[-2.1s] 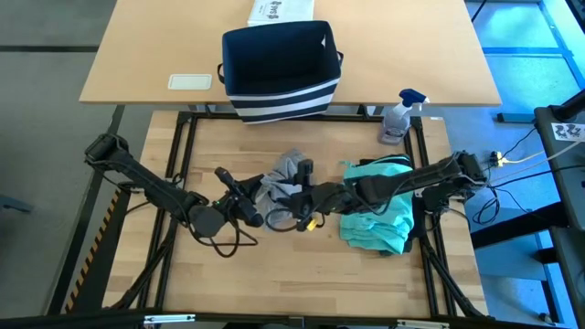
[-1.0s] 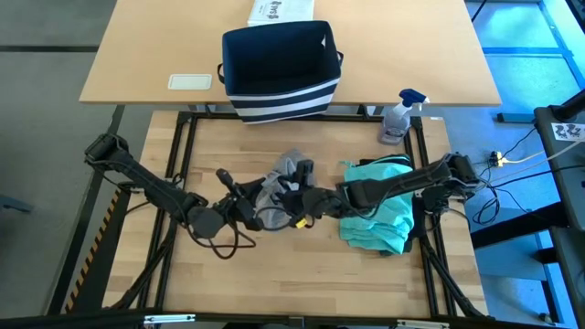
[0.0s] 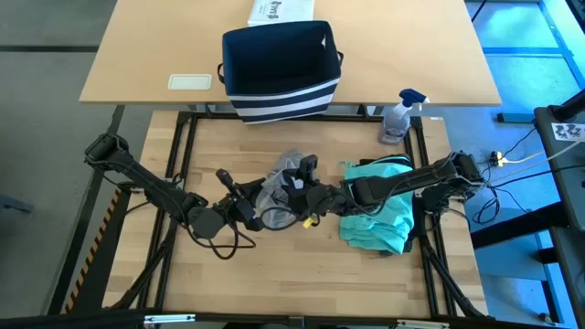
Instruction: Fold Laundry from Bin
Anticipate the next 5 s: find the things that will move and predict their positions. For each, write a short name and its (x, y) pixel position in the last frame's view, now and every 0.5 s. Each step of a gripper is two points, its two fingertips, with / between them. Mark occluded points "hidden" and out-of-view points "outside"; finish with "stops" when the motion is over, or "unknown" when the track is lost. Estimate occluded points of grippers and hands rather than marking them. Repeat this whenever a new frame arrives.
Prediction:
robot's left gripper: (266, 181)/(266, 181) (266, 181)/(266, 181) (266, 181)/(266, 181) (269, 185)/(269, 185) (269, 186)/(269, 186) (251, 182)/(256, 188) (257, 206)/(262, 220) (272, 217)/(277, 229) (271, 207)/(277, 218) (260, 203)/(265, 214) (254, 200)/(259, 207)
robot's right gripper: (283, 184)/(284, 169) (281, 181)/(282, 166) (278, 187)/(277, 176) (275, 187)/(275, 177) (277, 178)/(277, 177) (279, 166)/(279, 166) (281, 156)/(281, 156) stops

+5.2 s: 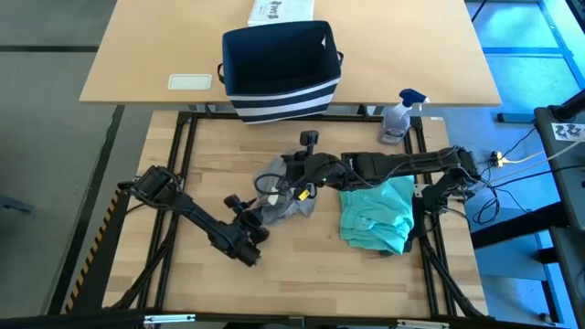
gray t-shirt: (284, 187) (284, 187) (282, 187) (279, 180) (275, 163) (271, 143) (266, 128) (263, 122) (260, 117) (237, 116) (183, 124)
robot's left gripper: (256, 200)/(261, 206) (259, 200)/(259, 200) (253, 197)/(253, 197) (234, 179)/(234, 179) (216, 147)/(216, 147) (198, 119)/(198, 119) (152, 77)/(152, 77) (149, 63)/(149, 63) (153, 58)/(153, 58) (132, 35)/(132, 35) (110, 9)/(110, 9)
robot's right gripper: (283, 156)/(283, 156) (283, 156)/(283, 156) (292, 161)/(292, 161) (316, 159)/(316, 159) (321, 132)/(321, 132) (337, 96)/(337, 96) (365, 71)/(365, 71) (369, 65)/(369, 65) (370, 62)/(370, 62) (376, 53)/(376, 53) (391, 39)/(391, 39)

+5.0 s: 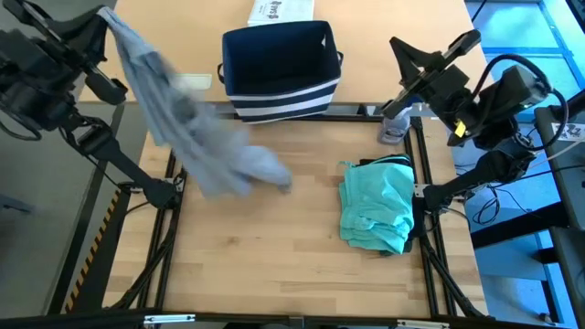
gray t-shirt: (186, 122) (177, 134) (202, 141) (212, 144) (214, 144) (216, 144) (216, 144) (218, 144) (227, 133) (252, 103) (261, 99)
robot's left gripper: (110, 10)/(110, 10) (130, 27)/(130, 27) (154, 49)/(154, 49) (159, 52)/(159, 52) (178, 56)/(178, 56) (185, 60)/(185, 60) (185, 61)/(185, 61) (188, 64)/(188, 64) (182, 59)/(182, 59) (163, 39)/(163, 39) (155, 32)/(155, 32)
robot's right gripper: (391, 38)/(391, 38) (353, 76)/(353, 76) (287, 113)/(287, 113) (272, 145)/(272, 145) (247, 164)/(250, 157) (237, 150)/(249, 130) (236, 154)/(245, 135) (240, 136)/(245, 125) (269, 105)/(269, 105) (330, 58)/(330, 58) (349, 39)/(349, 39)

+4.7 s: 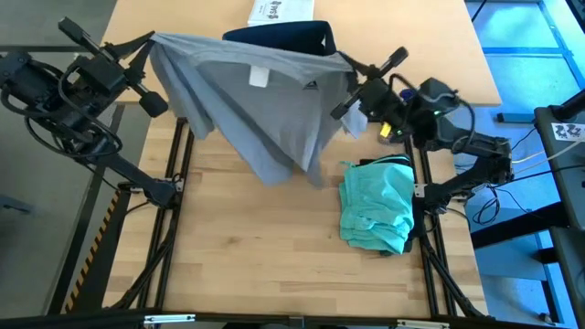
gray t-shirt: (261, 100) (262, 98) (260, 92) (260, 94) (260, 96) (257, 96) (249, 91) (259, 109) (270, 126) (274, 192) (275, 224)
robot's left gripper: (156, 33)/(156, 33) (156, 33)/(156, 33) (126, 9)/(126, 9) (134, 14)/(134, 14) (141, 20)/(141, 20) (134, 16)/(134, 16) outside outside (191, 96)/(191, 96) (224, 206)/(224, 206) (216, 286)/(216, 286)
robot's right gripper: (339, 51)/(339, 51) (356, 33)/(356, 33) (375, 19)/(375, 19) (359, 40)/(359, 40) (355, 47)/(355, 47) (369, 24)/(369, 24) (367, 8)/(367, 8) (370, 3)/(370, 3) (350, 83)/(350, 83) (322, 195)/(322, 195) (326, 264)/(326, 264)

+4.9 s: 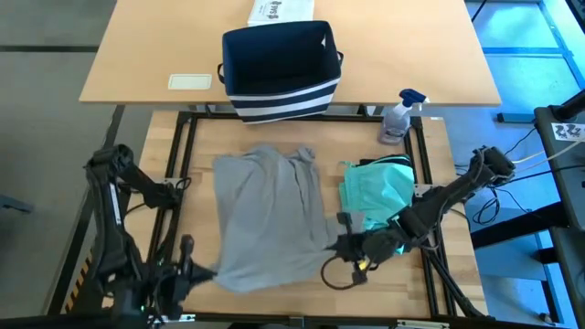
gray t-shirt: (275, 221) (272, 235) (274, 238) (275, 240) (275, 240) (275, 240) (275, 240) (276, 238) (278, 234) stops
robot's left gripper: (217, 273)/(217, 273) (217, 304)/(215, 310) (223, 259)/(222, 270) (215, 208)/(216, 214) (216, 186)/(217, 188) (227, 183)/(228, 186) (239, 177)/(240, 180) (240, 178)/(241, 180) (240, 178)/(241, 180) (240, 177)/(241, 179) (231, 170)/(233, 172)
robot's right gripper: (323, 253)/(323, 253) (328, 289)/(326, 281) (314, 270)/(312, 252) (298, 185)/(302, 174) (297, 160)/(302, 152) (294, 157)/(299, 149) (296, 156)/(298, 153) (298, 140)/(298, 139) (321, 128)/(321, 128) (329, 137)/(331, 134) (309, 146)/(315, 135)

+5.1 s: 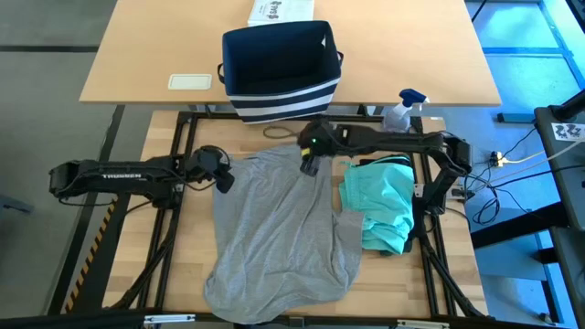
robot's left gripper: (229, 167)/(231, 169) (230, 155)/(234, 159) (225, 158)/(230, 163) (229, 160)/(230, 162) (224, 140)/(224, 140) (203, 130)/(203, 130) (207, 132)/(210, 135) (221, 139)/(227, 147) (235, 172)/(238, 180) (237, 150)/(242, 157) (228, 138)/(233, 143)
robot's right gripper: (302, 154)/(307, 142) (288, 192)/(290, 181) (287, 202)/(288, 190) (287, 201)/(288, 190) (287, 201)/(288, 190) (287, 201)/(288, 190) (287, 200)/(288, 189) (290, 195)/(292, 184) (303, 203)/(305, 191) (306, 153)/(312, 145) (321, 133)/(328, 127)

